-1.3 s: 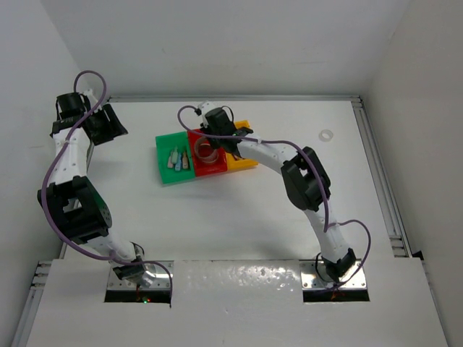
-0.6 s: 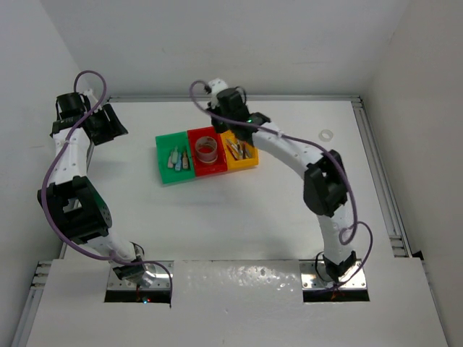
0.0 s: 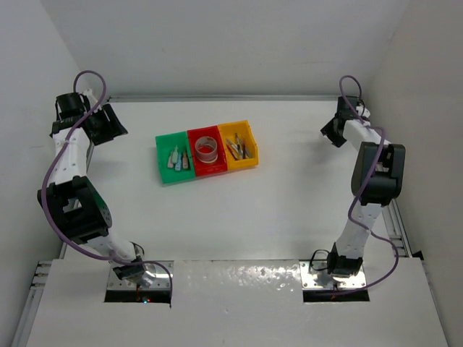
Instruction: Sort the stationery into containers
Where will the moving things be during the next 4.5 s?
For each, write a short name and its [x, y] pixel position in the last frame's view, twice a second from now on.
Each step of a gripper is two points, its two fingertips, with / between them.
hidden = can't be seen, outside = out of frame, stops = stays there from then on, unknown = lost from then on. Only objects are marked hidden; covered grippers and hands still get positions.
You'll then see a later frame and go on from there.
small clear tape roll: [326, 135] [326, 135] [326, 135] [329, 137] [308, 127] [213, 118] [205, 147] [206, 149] stops
robot's right gripper: [325, 135]/[332, 142] [332, 135]/[338, 142] [331, 136]/[336, 142] [335, 141]/[335, 141] [321, 126]/[321, 126] [213, 116]/[214, 116] [209, 143]/[210, 143] [205, 145]/[213, 140] [264, 98]/[289, 98] [318, 153]/[342, 163]

